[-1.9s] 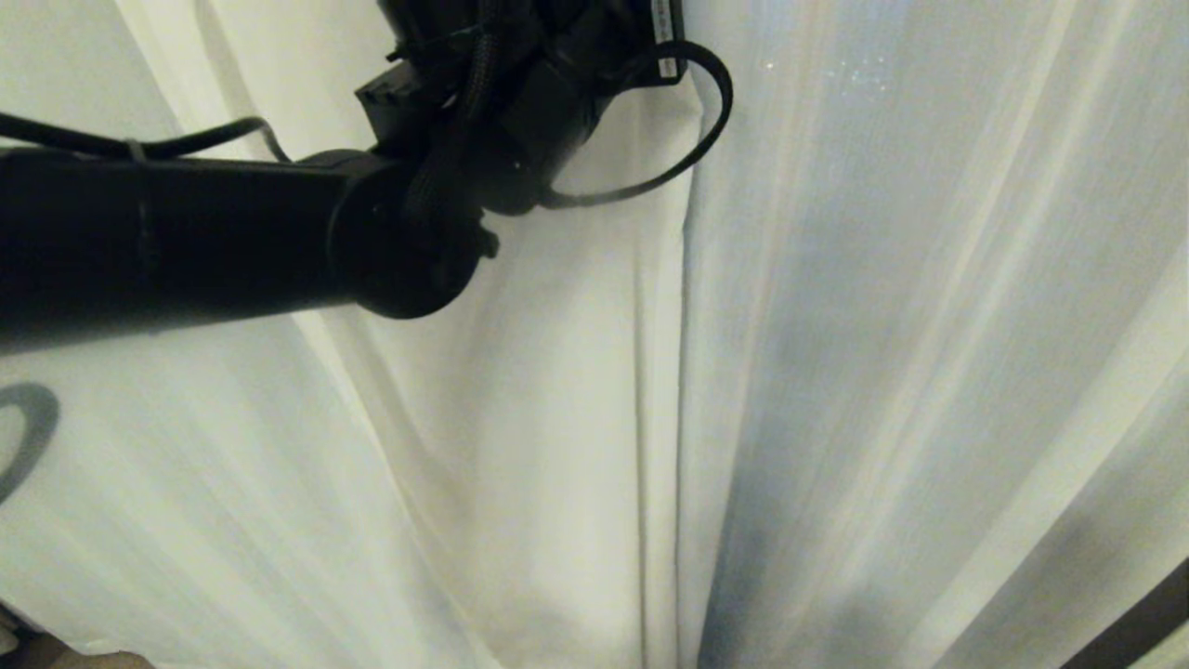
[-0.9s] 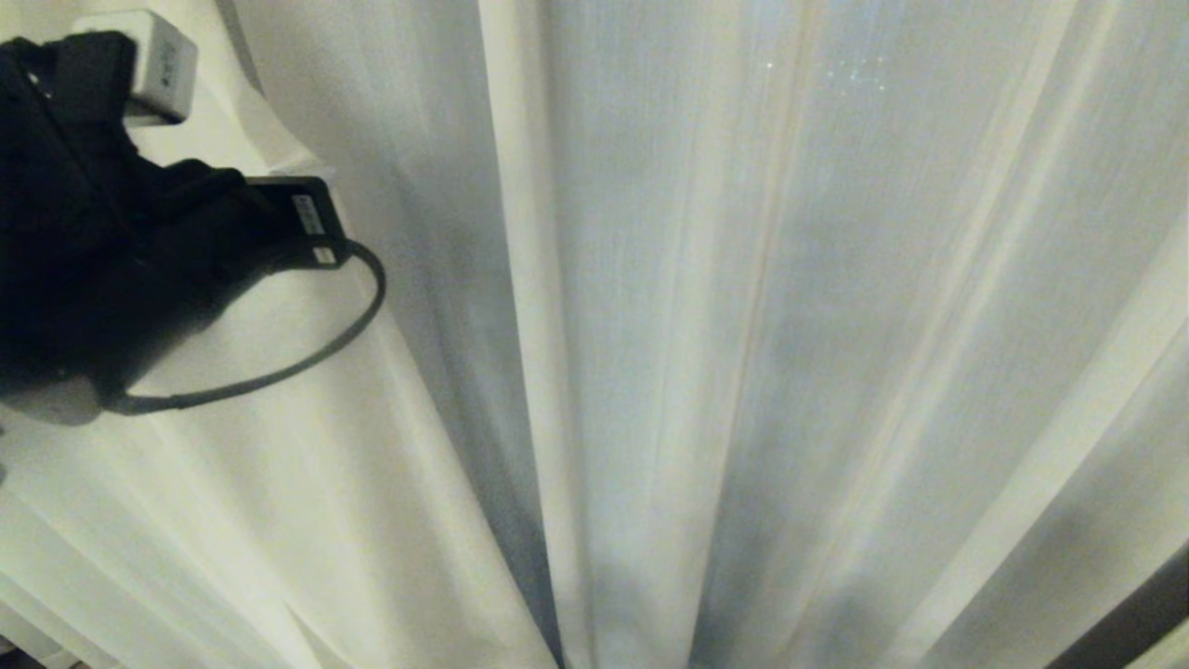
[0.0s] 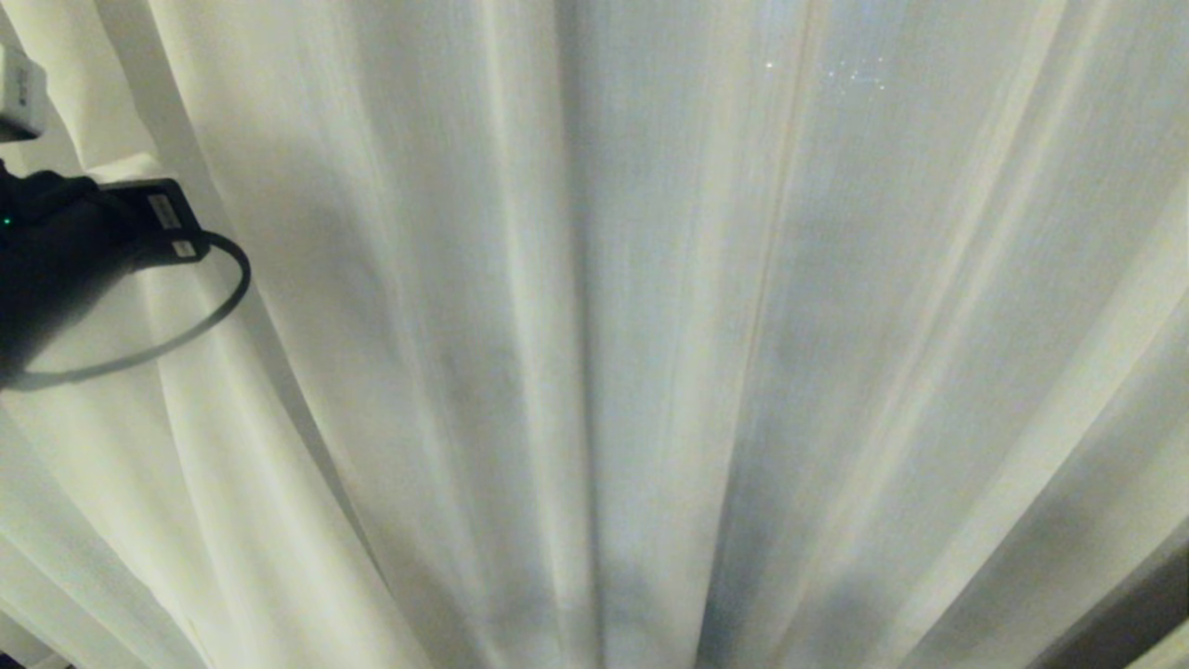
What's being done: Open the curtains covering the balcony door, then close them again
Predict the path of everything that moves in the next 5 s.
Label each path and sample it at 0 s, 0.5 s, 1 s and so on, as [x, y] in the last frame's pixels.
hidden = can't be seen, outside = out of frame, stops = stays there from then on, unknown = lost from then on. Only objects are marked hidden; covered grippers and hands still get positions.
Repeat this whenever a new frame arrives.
robot's left gripper: [155, 201] [151, 206] [83, 246] outside outside outside outside outside outside outside outside

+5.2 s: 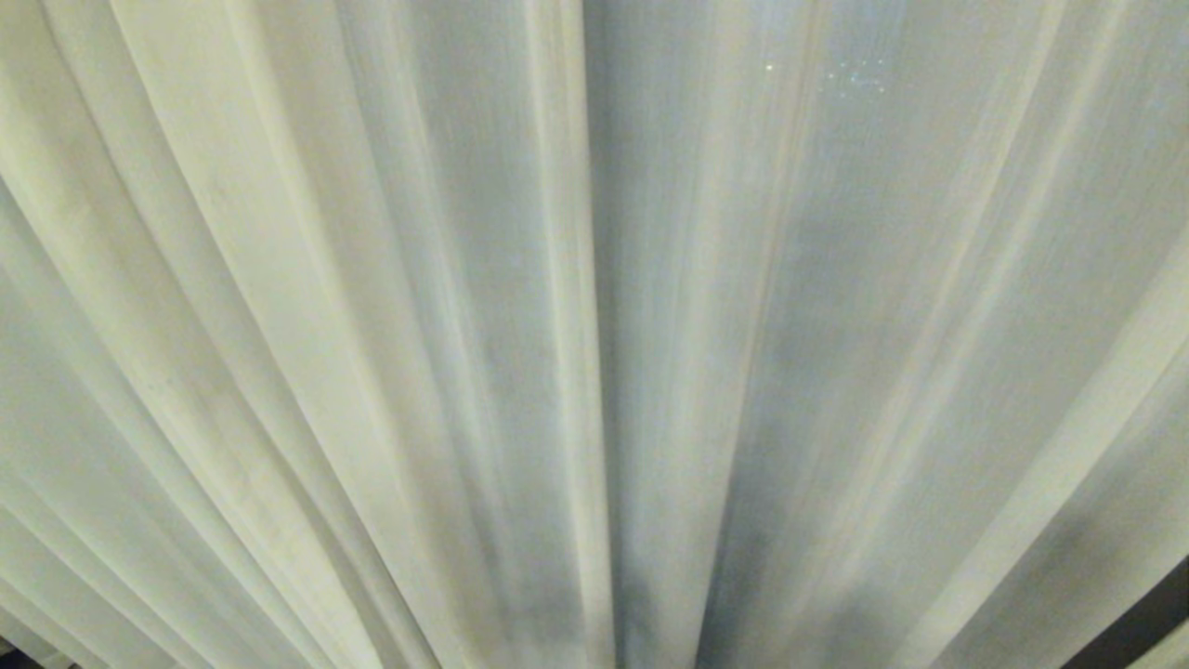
white sheer curtain panel: [149, 405] [145, 408] [141, 411] [127, 443] [108, 492] [104, 501] [96, 530] hidden hidden hidden hidden
white sheer curtain panel: [725, 316] [720, 316] [715, 316] [684, 315] [635, 312] [628, 312] [607, 312] [531, 317] [492, 320] stops
beige heavy curtain panel: [1170, 650] [1169, 649] [1167, 647] [1158, 638] [1144, 624] [1143, 623] [1126, 603] [1071, 468] [1042, 395] stops

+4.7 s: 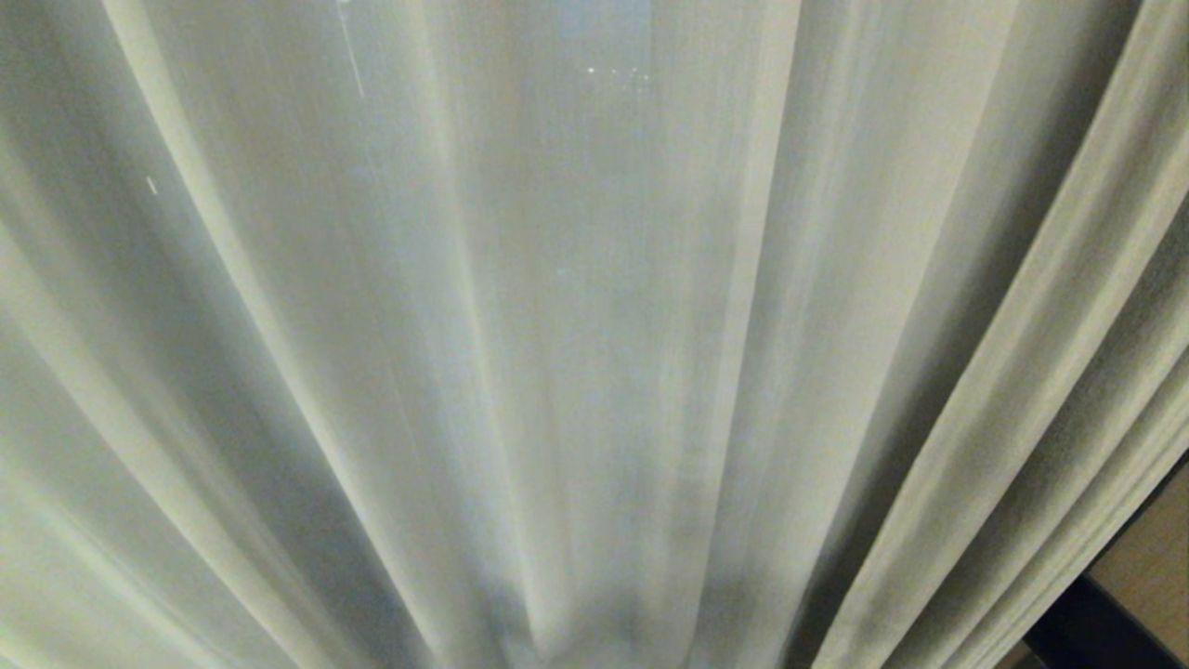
robot's right gripper: outside outside outside outside outside outside outside [1177, 133] [1168, 135] [1183, 117] [1187, 60]

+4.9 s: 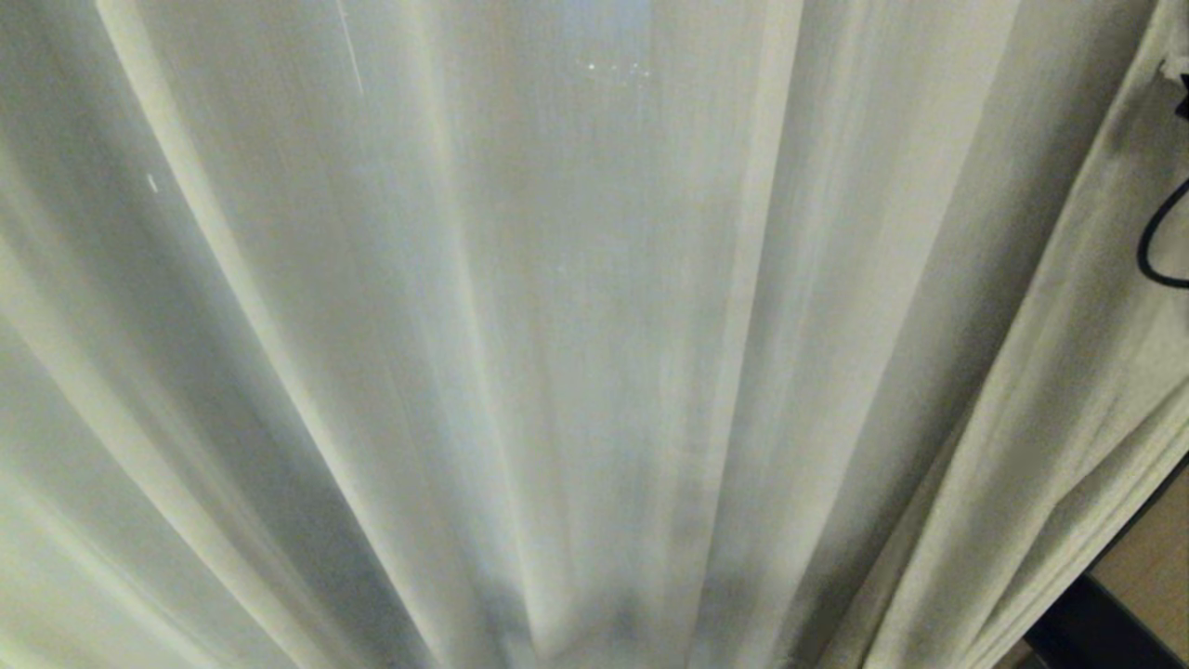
beige heavy curtain panel: [1048, 390] [1026, 369] [999, 347] [958, 326] [926, 316] [902, 316] [877, 316] [861, 316] [856, 316] [875, 316] [897, 314]
robot's right gripper: outside [1156, 25] outside outside [796, 17] [698, 24] [636, 50] [592, 79] [598, 80] [687, 48] [758, 45]

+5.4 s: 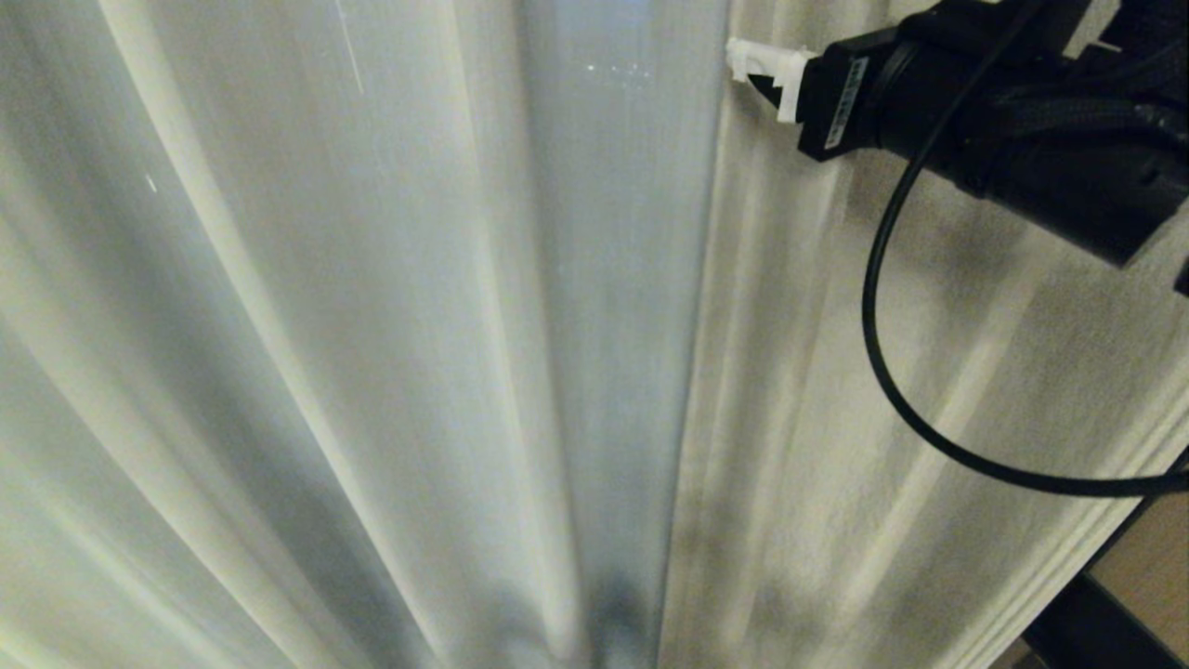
beige heavy curtain panel: [914, 312] [906, 312] [847, 308] [779, 304] [707, 301] [633, 308] [584, 325] stops
robot's right gripper: [802, 50] [877, 121] [958, 283] [1037, 466] [1138, 558] outside outside stops

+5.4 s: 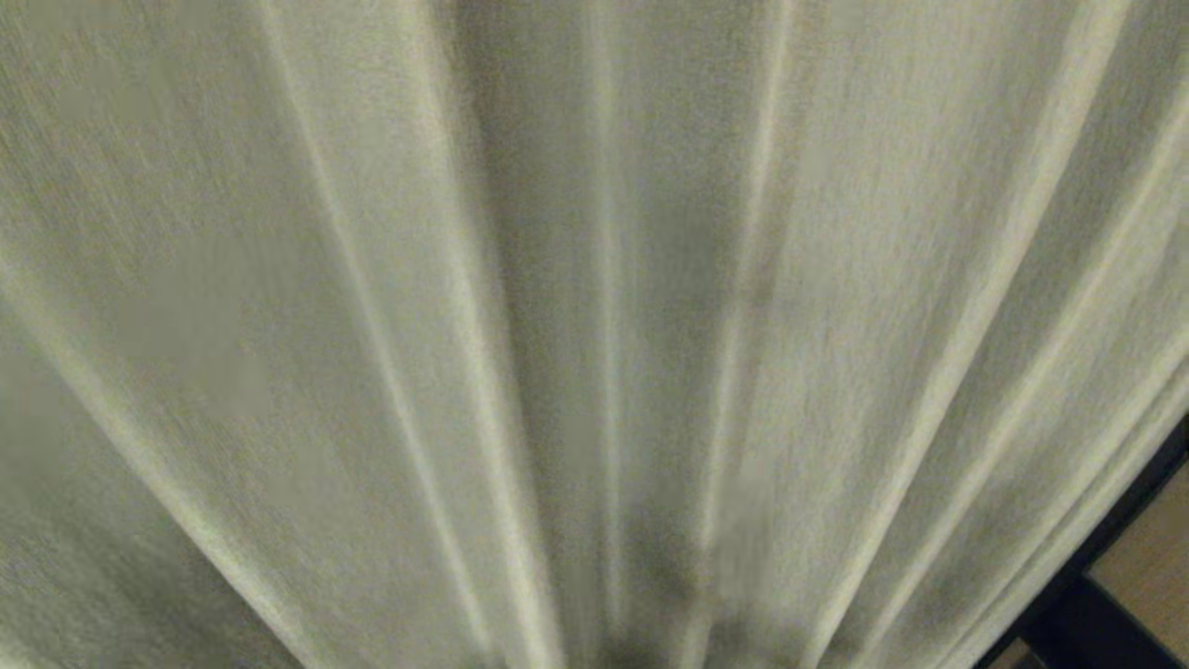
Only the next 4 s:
beige heavy curtain panel: [576, 327] [587, 329] [598, 331] [601, 331] [607, 331] [613, 329] [619, 325] [646, 320] [705, 316]
beige heavy curtain panel: hidden hidden hidden hidden [15, 654] [26, 643] [46, 623] [89, 542] [144, 430]

